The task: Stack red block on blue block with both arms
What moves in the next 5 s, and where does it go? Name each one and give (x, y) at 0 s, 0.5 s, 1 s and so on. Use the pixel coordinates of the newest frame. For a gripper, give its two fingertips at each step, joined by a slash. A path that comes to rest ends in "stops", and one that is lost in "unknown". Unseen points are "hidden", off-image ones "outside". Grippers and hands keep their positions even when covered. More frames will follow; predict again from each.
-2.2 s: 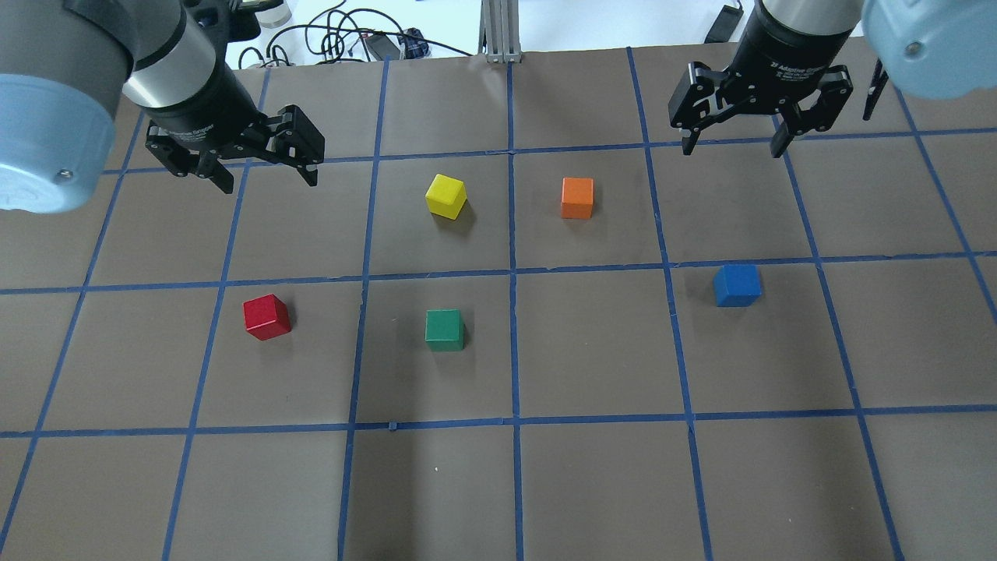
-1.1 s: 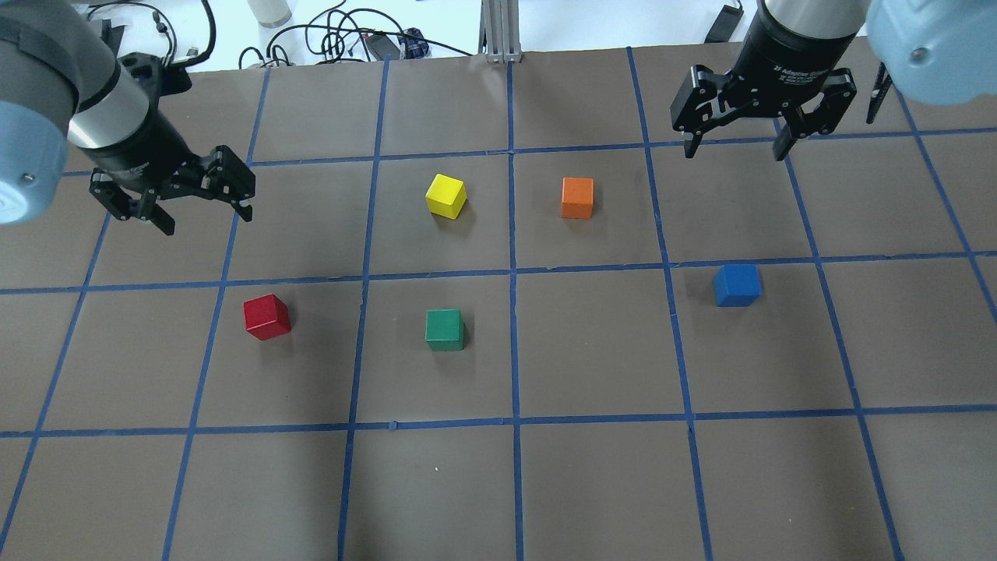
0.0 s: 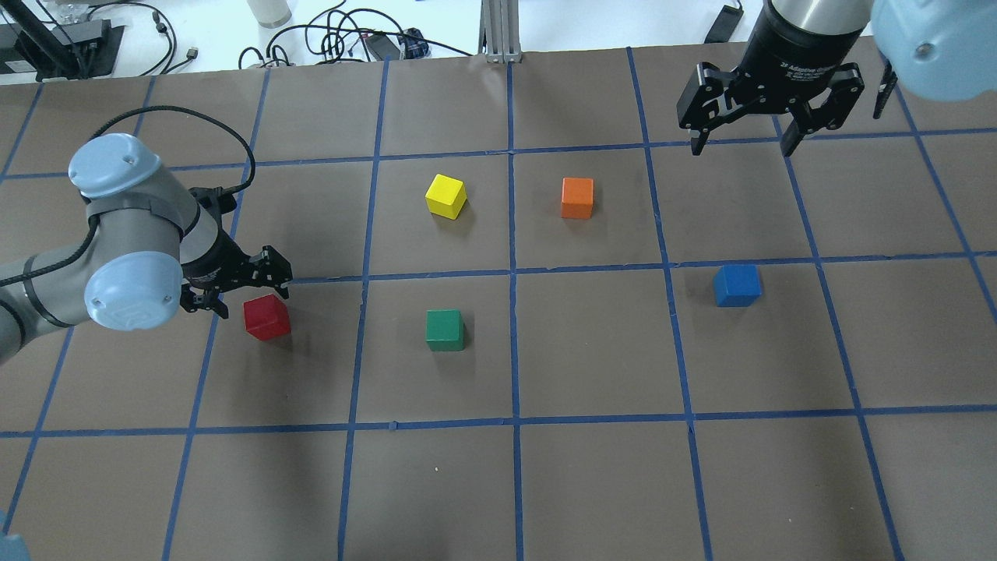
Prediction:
red block: (266, 316) (266, 312) (268, 302) (285, 231) (393, 234) (514, 262) (546, 291) (549, 299) stops
robot's left gripper: (229, 313)/(284, 295) (246, 321)/(299, 305) (248, 305)/(280, 296) (268, 231)/(303, 226) (392, 203)/(427, 199) (506, 256)/(540, 253) (529, 292)/(562, 291) (525, 283)/(574, 282) (441, 220)/(499, 210) (310, 182)/(372, 164) (215, 171)/(285, 158)
robot's right gripper: (698, 148)/(780, 150) (698, 150)/(780, 151) (699, 148)/(781, 150) (699, 148)/(782, 150) (699, 148)/(782, 150) (699, 151)/(781, 153) (699, 151)/(782, 152) (699, 151)/(781, 153) (670, 184)/(749, 189) (588, 240)/(660, 246) (539, 282)/(601, 291)

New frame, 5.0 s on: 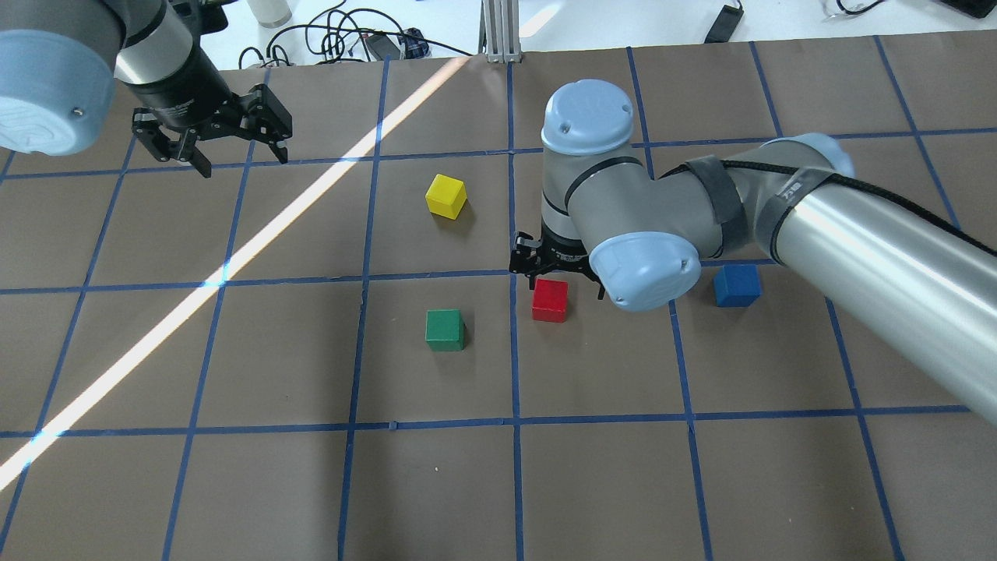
red block: (550, 301) (550, 301) (550, 301) (550, 301) (551, 299) (564, 291) (618, 271) (707, 250) (743, 255) (751, 261) (752, 263)
robot's left gripper: (214, 172)/(284, 159) (208, 197)/(278, 189) (209, 197)/(279, 189) (205, 184)/(276, 175) (200, 174)/(273, 166) stops
robot's right gripper: (538, 282)/(600, 291) (528, 288)/(586, 297) (526, 292)/(581, 300) (528, 300)/(581, 307) (529, 298)/(575, 305) (541, 291)/(573, 294) (593, 269)/(629, 270) (692, 247)/(729, 247) (720, 255)/(756, 254) (730, 262)/(767, 260) (732, 262)/(767, 261)

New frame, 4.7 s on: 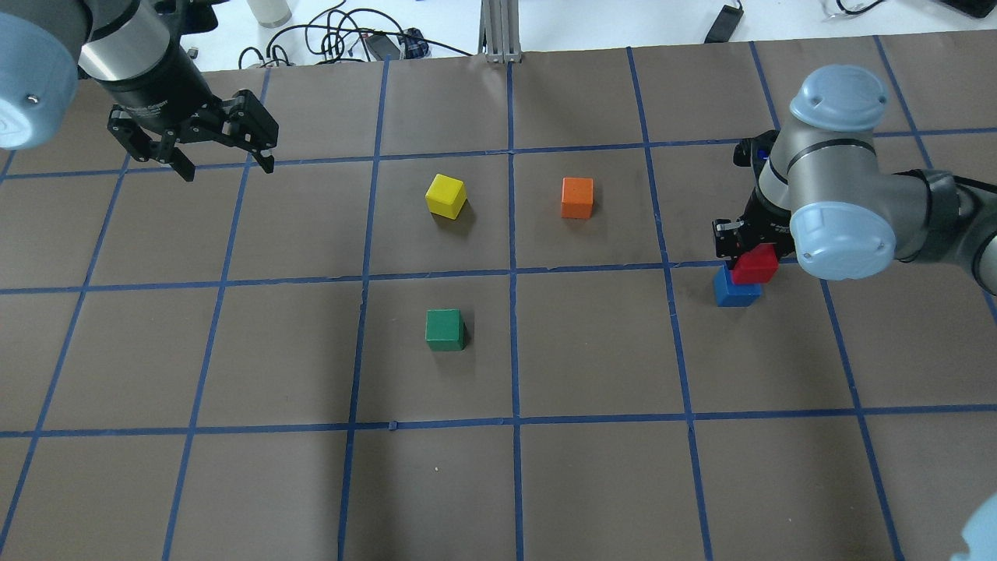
robot's left gripper: (195, 175)/(268, 168) (195, 175)/(269, 168) (195, 172)/(268, 165) (196, 173)/(269, 166) (196, 174)/(269, 166) (196, 173)/(269, 165) (196, 171)/(269, 164) (198, 169)/(272, 162) (196, 163)/(272, 157) (193, 160)/(271, 154) (190, 150)/(269, 145)
robot's right gripper: (732, 263)/(768, 261) (731, 262)/(767, 261) (727, 267)/(762, 267) (727, 268)/(763, 267) (727, 269)/(763, 268) (724, 266)/(774, 265) (739, 212)/(801, 209) (686, 141)/(762, 140) (652, 142)/(733, 142) (667, 133)/(749, 136) (677, 128)/(759, 133)

